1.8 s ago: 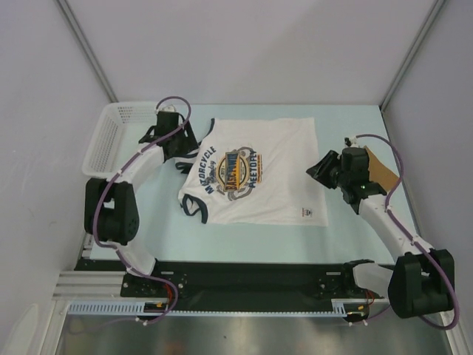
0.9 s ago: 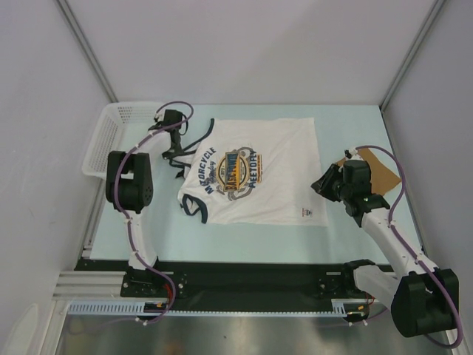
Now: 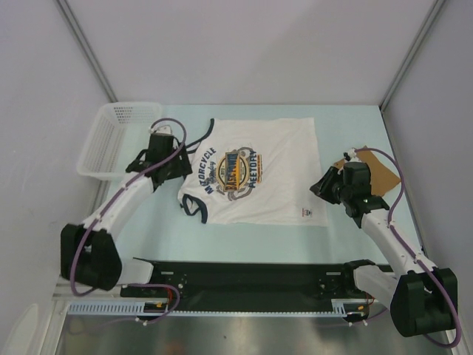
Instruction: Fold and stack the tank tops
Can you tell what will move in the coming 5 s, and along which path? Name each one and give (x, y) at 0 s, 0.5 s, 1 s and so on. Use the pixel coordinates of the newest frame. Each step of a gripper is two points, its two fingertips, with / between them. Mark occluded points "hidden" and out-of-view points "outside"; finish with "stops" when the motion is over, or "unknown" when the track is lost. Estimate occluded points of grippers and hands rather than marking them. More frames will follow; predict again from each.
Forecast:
white plastic basket: (119, 140) (124, 133) (128, 127) stops
robot's left gripper: (170, 172)/(189, 168) (130, 205)/(143, 190) (131, 176)/(142, 160) (146, 189)/(160, 171) (170, 204)/(186, 191) (180, 208)/(194, 195) (181, 206)/(190, 200) (137, 190)/(159, 176) (159, 195)/(180, 184) (209, 217)/(224, 215) (216, 214)/(223, 212)
robot's right gripper: (311, 188)/(316, 190) (310, 190)/(314, 192) (311, 191)/(316, 193) (316, 201)/(330, 210) (321, 219)/(330, 230) (335, 222)/(335, 222) (341, 221)/(341, 221) stops

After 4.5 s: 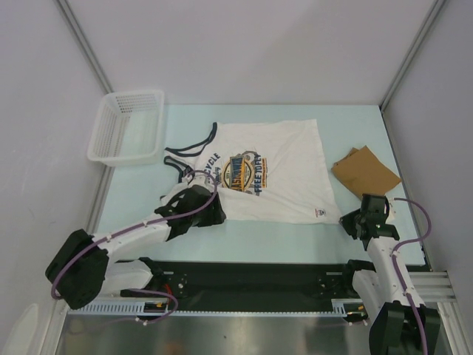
robot's left gripper: (209, 217)/(224, 215) (216, 214)/(223, 212) (218, 226)/(218, 226) (212, 237)/(212, 237) (214, 203)/(214, 203) (208, 186)/(208, 186) (208, 181)/(208, 181) (217, 199)/(217, 199) (210, 226)/(210, 226) (208, 213)/(208, 213) (210, 193)/(210, 193)
robot's right gripper: (342, 222)/(342, 222) (342, 223)/(342, 223) (342, 225)/(342, 225) (345, 231)/(345, 231) (346, 207)/(346, 207) (340, 181)/(340, 181) (337, 173)/(337, 173) (351, 188)/(351, 188) (346, 222)/(346, 222) (345, 211)/(345, 211) (340, 187)/(340, 187)

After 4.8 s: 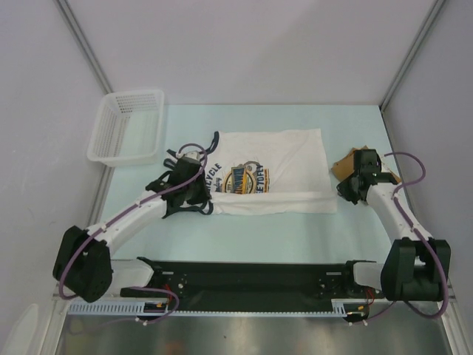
white tank top with navy trim: (257, 175) (256, 173) (256, 171) (256, 171) (256, 171) (256, 171) (258, 174) (258, 174) (252, 176) (246, 183) (245, 188)
robot's left gripper: (209, 196)/(209, 196) (209, 184)/(209, 184) (208, 180)/(211, 179) (190, 175)/(211, 169) (182, 199)/(203, 194) (170, 212)/(191, 201) (163, 219)/(179, 203) (160, 221)/(166, 210) (142, 208)/(142, 208) (129, 216)/(129, 216) (118, 226)/(124, 207)
robot's right gripper: (341, 194)/(341, 194) (336, 181)/(336, 181) (331, 172)/(331, 172) (334, 170)/(343, 180) (327, 200)/(337, 213) (330, 200)/(330, 200) (344, 206)/(344, 206) (344, 206)/(344, 206) (339, 206)/(339, 206) (334, 215)/(334, 215) (333, 219)/(344, 232)

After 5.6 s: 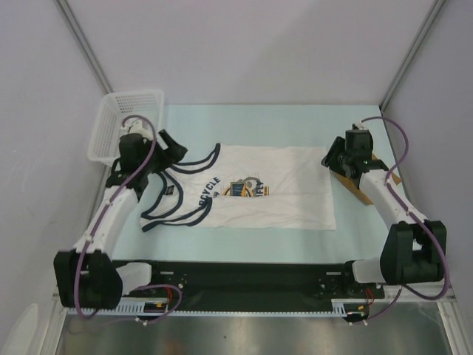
robot's left gripper: (168, 158)/(186, 149) (202, 140)/(217, 134) (213, 143)/(226, 138) (215, 145)/(226, 141) (217, 148)/(226, 144) (219, 148)/(223, 147) (221, 141)/(221, 141) (220, 147)/(220, 147) (217, 150)/(217, 150) (218, 163)/(218, 163) (213, 174)/(213, 174)
robot's right gripper: (324, 161)/(334, 166) (323, 142)/(331, 146) (319, 145)/(328, 148) (322, 149)/(322, 149) (320, 146)/(326, 149) (325, 146)/(329, 148) (327, 147)/(327, 147) (328, 147)/(328, 147) (326, 158)/(326, 158) (334, 166)/(334, 166) (336, 177)/(336, 177)

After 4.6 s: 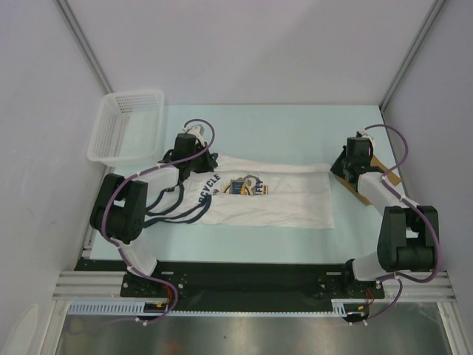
robot's left gripper: (216, 164)/(216, 164) (213, 179)/(213, 179) (211, 193)/(212, 193) (202, 194)/(214, 190) (198, 174)/(211, 170) (220, 172)/(231, 170) (215, 176)/(224, 172) (210, 174)/(222, 169) (206, 162)/(219, 158) (202, 159)/(216, 156) (201, 160)/(215, 156)
robot's right gripper: (336, 168)/(336, 168) (336, 179)/(336, 179) (335, 189)/(335, 189) (337, 189)/(341, 193) (327, 176)/(330, 178) (316, 168)/(316, 168) (330, 166)/(330, 166) (327, 163)/(332, 166) (324, 166)/(326, 167) (324, 168)/(331, 171) (328, 171)/(328, 171)

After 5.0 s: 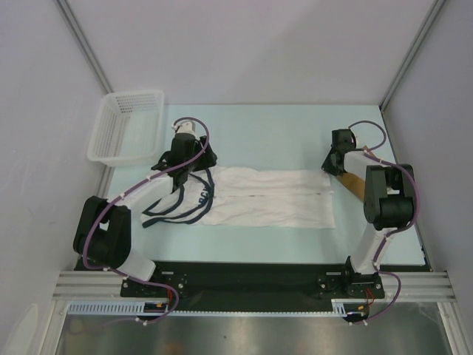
white tank top with navy trim: (241, 197) (245, 195) (245, 195) (245, 195) (249, 195) (251, 195) (247, 195) (240, 196) (232, 197) (237, 193) (240, 191)
robot's left gripper: (201, 160)/(215, 156) (195, 165)/(211, 161) (172, 207)/(191, 194) (170, 228)/(186, 211) (183, 200)/(196, 182) (201, 163)/(213, 148) (228, 129)/(242, 116) (190, 134)/(209, 123) (188, 175)/(207, 167) (193, 170)/(210, 162) (206, 156)/(221, 150)
robot's right gripper: (328, 171)/(328, 171) (329, 168)/(338, 173) (312, 160)/(325, 166) (309, 156)/(323, 161) (313, 165)/(326, 169) (300, 200)/(314, 203) (254, 244)/(270, 247) (270, 187)/(281, 192) (258, 158)/(267, 163) (269, 150)/(269, 150) (275, 144)/(281, 150)

